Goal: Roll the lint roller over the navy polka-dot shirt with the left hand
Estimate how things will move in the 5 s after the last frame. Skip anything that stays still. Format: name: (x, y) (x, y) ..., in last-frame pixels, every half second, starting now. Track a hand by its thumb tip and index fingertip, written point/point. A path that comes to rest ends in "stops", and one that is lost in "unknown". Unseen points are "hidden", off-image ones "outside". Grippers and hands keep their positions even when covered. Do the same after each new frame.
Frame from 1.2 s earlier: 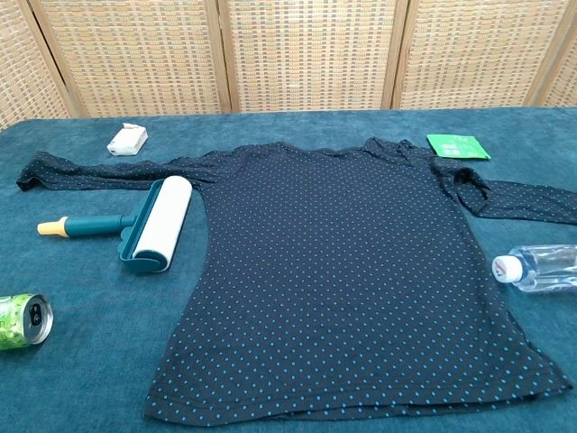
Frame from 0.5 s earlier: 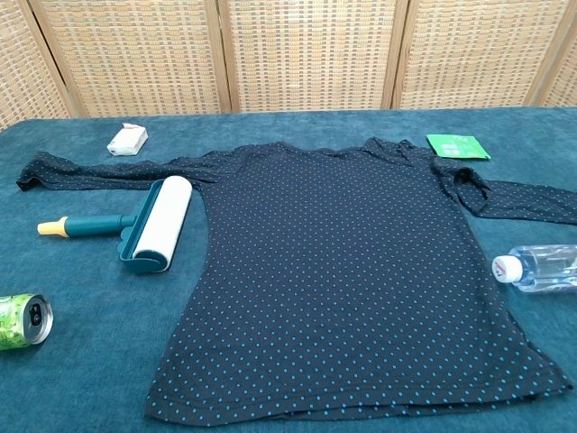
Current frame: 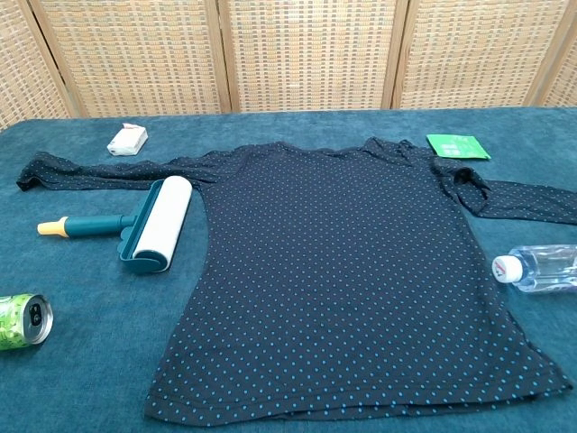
teal lint roller: (137, 226) (137, 226) (137, 226) (137, 226) (137, 226) (137, 226) (136, 226) (151, 209) (168, 192) (188, 195) (220, 208)
left robot hand: outside outside (37, 192)/(44, 159) (62, 206)/(66, 186) (78, 221)/(83, 204) (80, 235)/(90, 216) (86, 240)/(93, 219) (98, 219)/(106, 197) (113, 196)/(123, 174) (135, 196)/(145, 175) (168, 210)/(177, 189)

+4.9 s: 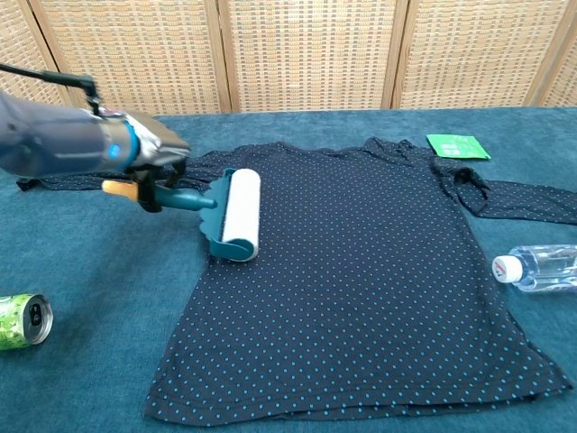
teal lint roller: (209, 207) (261, 210) (286, 213) (248, 214) (208, 215) (243, 215) (300, 216) (263, 214) (181, 205) (158, 210) (148, 216)
left robot hand: (158, 209)/(168, 189) (206, 214)/(214, 192) (229, 218)/(236, 195) (192, 219)/(201, 196) (154, 219)/(165, 196) (186, 223)/(196, 199) (241, 223)/(248, 200) (207, 218)/(215, 195) (128, 208)/(137, 186) (109, 211)/(139, 165) (76, 199)/(107, 114)

